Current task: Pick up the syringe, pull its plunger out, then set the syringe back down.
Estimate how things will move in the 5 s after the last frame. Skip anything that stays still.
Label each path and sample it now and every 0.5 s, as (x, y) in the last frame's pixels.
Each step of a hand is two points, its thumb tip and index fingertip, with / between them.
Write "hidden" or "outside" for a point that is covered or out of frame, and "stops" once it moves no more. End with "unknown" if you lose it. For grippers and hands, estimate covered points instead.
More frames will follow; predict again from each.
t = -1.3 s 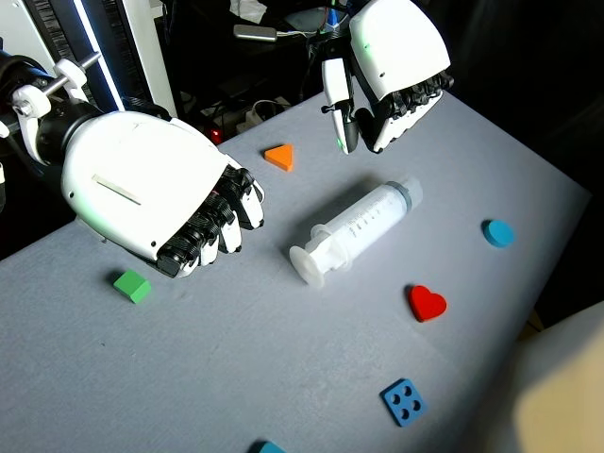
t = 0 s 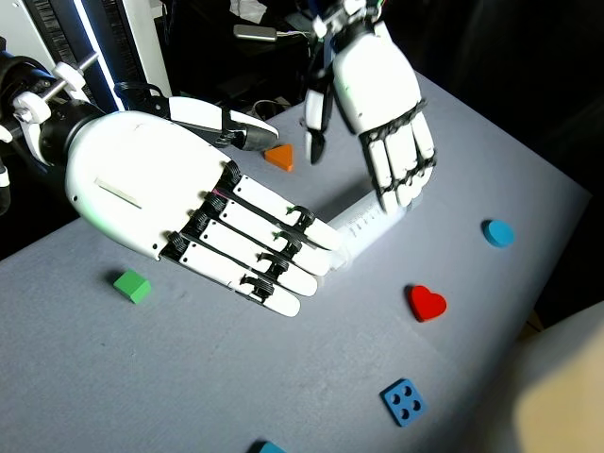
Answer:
clear plastic syringe: (357, 229) (357, 229) (357, 229) (357, 229) (357, 229) (357, 229) (356, 229) (353, 223) (361, 214) (374, 207) (376, 207)
left robot hand: (277, 139)/(341, 243) (277, 140)/(339, 245) (276, 142)/(337, 247) (276, 143)/(335, 249) (276, 145)/(335, 250) (275, 146)/(334, 251) (275, 151)/(333, 253) (274, 168)/(330, 258) (284, 190)/(338, 274) (301, 206)/(352, 290) (313, 206)/(364, 289)
right robot hand: (313, 162)/(391, 212) (317, 180)/(389, 226) (322, 197)/(388, 239) (326, 214)/(387, 252) (326, 226)/(384, 270) (325, 226)/(380, 269) (322, 227)/(374, 263) (315, 223)/(362, 264) (321, 214)/(366, 265) (334, 205)/(380, 261) (335, 204)/(382, 261)

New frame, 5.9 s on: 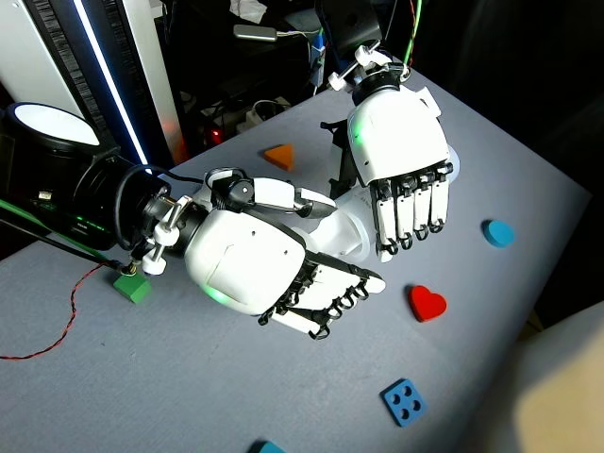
clear plastic syringe: (379, 206) (378, 206) (377, 206) (372, 208) (364, 210) (360, 211) (353, 215) (349, 219) (343, 223) (338, 227) (339, 227)
left robot hand: (335, 208)/(384, 286) (329, 211)/(366, 272) (324, 214)/(347, 259) (322, 205)/(343, 251) (311, 203)/(333, 249) (301, 207)/(323, 253) (285, 215)/(307, 262) (272, 223)/(292, 272) (260, 233)/(278, 283) (248, 243)/(264, 295) (247, 248)/(262, 301)
right robot hand: (339, 201)/(385, 261) (337, 201)/(381, 261) (335, 202)/(377, 261) (330, 198)/(372, 260) (325, 198)/(363, 263) (323, 199)/(361, 264) (325, 200)/(365, 263) (328, 200)/(368, 264) (331, 201)/(371, 264) (335, 201)/(377, 262) (340, 201)/(383, 261)

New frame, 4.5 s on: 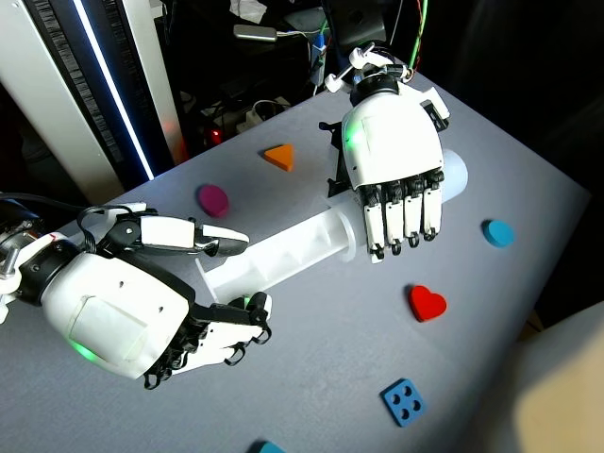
clear plastic syringe: (338, 227) (339, 227) (340, 227) (335, 237) (330, 246) (324, 255) (319, 262) (317, 265) (308, 274) (305, 277) (305, 277)
left robot hand: (248, 243)/(264, 295) (247, 248)/(262, 301) (246, 252)/(260, 306) (249, 235)/(271, 325) (252, 218)/(282, 345) (255, 199)/(294, 350) (257, 177)/(306, 305) (262, 176)/(312, 297) (261, 178)/(311, 298) (259, 182)/(310, 299) (257, 194)/(296, 292)
right robot hand: (335, 201)/(377, 262) (340, 201)/(383, 261) (344, 200)/(389, 260) (335, 209)/(380, 265) (326, 218)/(371, 271) (319, 226)/(363, 276) (320, 233)/(363, 278) (319, 236)/(364, 282) (310, 246)/(365, 297) (304, 246)/(380, 303) (334, 232)/(410, 276)

